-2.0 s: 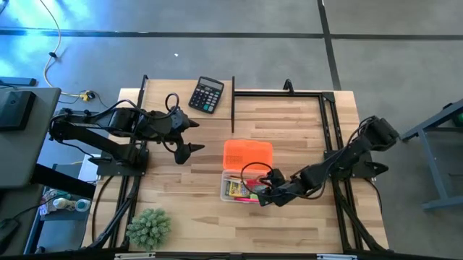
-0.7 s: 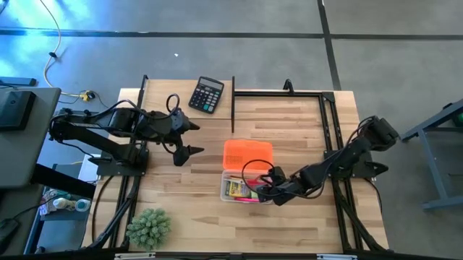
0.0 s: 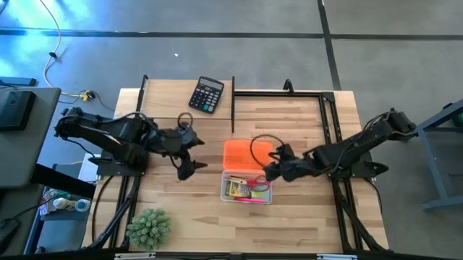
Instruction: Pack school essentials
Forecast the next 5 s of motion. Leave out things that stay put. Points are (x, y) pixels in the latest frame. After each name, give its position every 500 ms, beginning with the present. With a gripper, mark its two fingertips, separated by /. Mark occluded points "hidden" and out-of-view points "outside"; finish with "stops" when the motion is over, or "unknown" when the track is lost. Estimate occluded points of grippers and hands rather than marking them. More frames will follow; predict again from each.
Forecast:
robot's left gripper: (204, 144)/(207, 164) (207, 157)/(213, 175) (201, 169)/(208, 186) (180, 158)/(188, 176) (182, 149)/(190, 165) (203, 165)/(210, 179) (211, 175)/(218, 190) (215, 181)/(223, 195) stops
robot's right gripper: (263, 169)/(267, 168) (269, 140)/(272, 138) (271, 124)/(276, 121) (272, 109)/(278, 105) (268, 122)/(273, 118) (269, 134)/(274, 130) (267, 141)/(273, 137) (266, 145)/(272, 141) (267, 148)/(273, 144) (267, 147)/(271, 144) (269, 147)/(269, 147)

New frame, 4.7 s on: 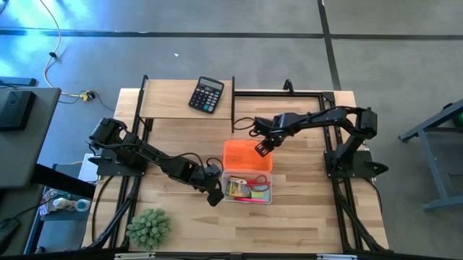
yellow crayon box: (238, 189) (236, 189) (233, 190) (231, 190) (232, 186) (232, 183) (231, 185) (234, 184) (237, 181) stops
pencil with red eraser cap: (248, 181) (246, 181) (244, 181) (242, 181) (240, 177) (238, 174) (237, 176) (245, 175) (249, 173) stops
robot's left gripper: (214, 185)/(223, 198) (214, 184)/(223, 197) (213, 187)/(223, 199) (213, 187)/(224, 197) (214, 185)/(226, 195) (219, 173)/(232, 180) (219, 172)/(232, 178) (219, 171)/(233, 177) (222, 172)/(234, 179) (222, 175)/(233, 182) (217, 166)/(230, 173)
robot's right gripper: (267, 148)/(271, 145) (269, 147)/(269, 147) (269, 146)/(269, 146) (267, 146)/(267, 146) (270, 143)/(270, 143) (271, 142)/(271, 142) (269, 145)/(269, 145) (269, 141)/(269, 141) (272, 136)/(272, 136) (272, 134)/(272, 134) (271, 138)/(271, 138)

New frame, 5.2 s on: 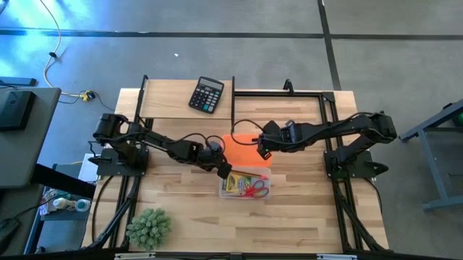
robot's left gripper: (216, 164)/(229, 171) (214, 157)/(227, 164) (213, 157)/(227, 164) (217, 167)/(229, 175) (218, 162)/(229, 171) (216, 145)/(227, 153) (226, 145)/(233, 154) (228, 148)/(233, 156) (227, 153)/(232, 160) (228, 153)/(231, 159) (228, 152)/(230, 156)

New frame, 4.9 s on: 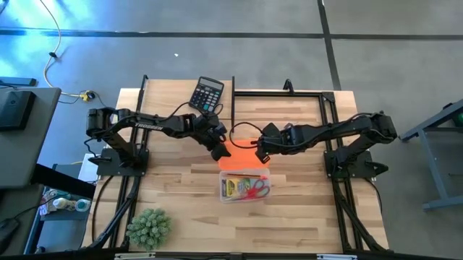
red and gray scissors: (252, 192) (253, 194) (254, 193) (247, 197) (245, 196) (245, 192) (246, 191) (242, 197) (242, 196) (244, 191) (246, 187)
yellow crayon box: (237, 188) (237, 188) (237, 187) (232, 189) (231, 186) (232, 184) (232, 182) (232, 186) (231, 185) (232, 181) (233, 178)
pink pen: (247, 198) (248, 198) (249, 198) (242, 201) (241, 199) (242, 197) (242, 195) (242, 198) (241, 198) (243, 192) (244, 188)
robot's left gripper: (228, 153)/(230, 157) (228, 152)/(230, 154) (228, 152)/(230, 154) (228, 152)/(230, 154) (228, 150)/(230, 152) (228, 146)/(230, 148) (229, 146)/(230, 148) (230, 149)/(231, 151) (229, 147)/(230, 150) (227, 143)/(229, 145) (227, 142)/(228, 144)
robot's right gripper: (268, 142)/(269, 140) (267, 141)/(271, 139) (270, 138)/(273, 136) (267, 151)/(270, 148) (248, 177)/(250, 174) (250, 196)/(253, 193) (250, 188)/(253, 185) (250, 187)/(253, 184) (249, 188)/(252, 186) (241, 203)/(243, 199) (234, 202)/(235, 199)

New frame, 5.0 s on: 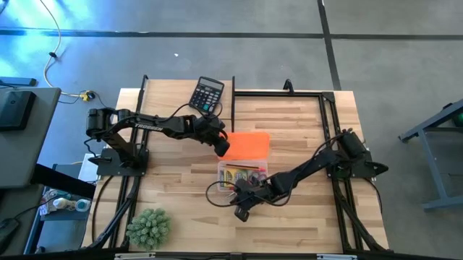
clear pencil box with orange lid: (244, 162) (244, 162) (244, 161) (244, 160) (245, 160) (245, 160) (246, 158) (247, 156) stops
red and gray scissors: (246, 187) (247, 186) (247, 183) (248, 182) (248, 181) (248, 181) (250, 180) (252, 179) stops
pencil with red eraser cap: (245, 168) (245, 167) (246, 165) (247, 165) (247, 165) (247, 165) (248, 163) (249, 162) stops
pink pen: (244, 188) (244, 188) (245, 187) (246, 186) (246, 186) (246, 186) (247, 185) (248, 184) stops
robot's left gripper: (227, 142)/(228, 144) (227, 143)/(228, 144) (227, 142)/(228, 144) (227, 145)/(229, 147) (227, 147)/(229, 150) (227, 147)/(229, 151) (226, 149)/(230, 155) (227, 148)/(229, 155) (226, 146)/(229, 153) (219, 144)/(223, 151) (216, 145)/(220, 152)
robot's right gripper: (234, 202)/(235, 199) (231, 195)/(233, 191) (231, 192)/(233, 189) (233, 190)/(236, 187) (234, 191)/(236, 188) (234, 191)/(236, 188) (235, 190)/(237, 188) (235, 190)/(237, 188) (236, 190)/(238, 187) (235, 188)/(237, 186) (234, 186)/(237, 184)

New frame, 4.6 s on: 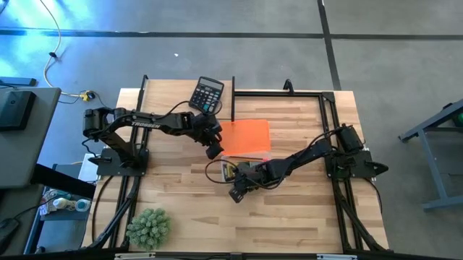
pencil with red eraser cap: (249, 158) (249, 160) (249, 162) (250, 163) (250, 163) (250, 163) (250, 163) (250, 163) (250, 163) (250, 166) (249, 168)
pink pen: (248, 180) (248, 181) (249, 183) (249, 183) (249, 183) (249, 183) (249, 183) (249, 184) (249, 184) (250, 187) (249, 189)
robot's left gripper: (219, 143)/(223, 151) (215, 145)/(218, 153) (212, 150)/(215, 158) (213, 165)/(216, 174) (215, 171)/(220, 179) (215, 174)/(222, 179) stops
robot's right gripper: (235, 188)/(237, 186) (234, 184)/(237, 182) (237, 176)/(240, 174) (255, 146)/(258, 144) (267, 124)/(270, 121) (266, 125)/(270, 121) (263, 127)/(267, 124) (263, 131)/(267, 128) (264, 132)/(266, 131) stops

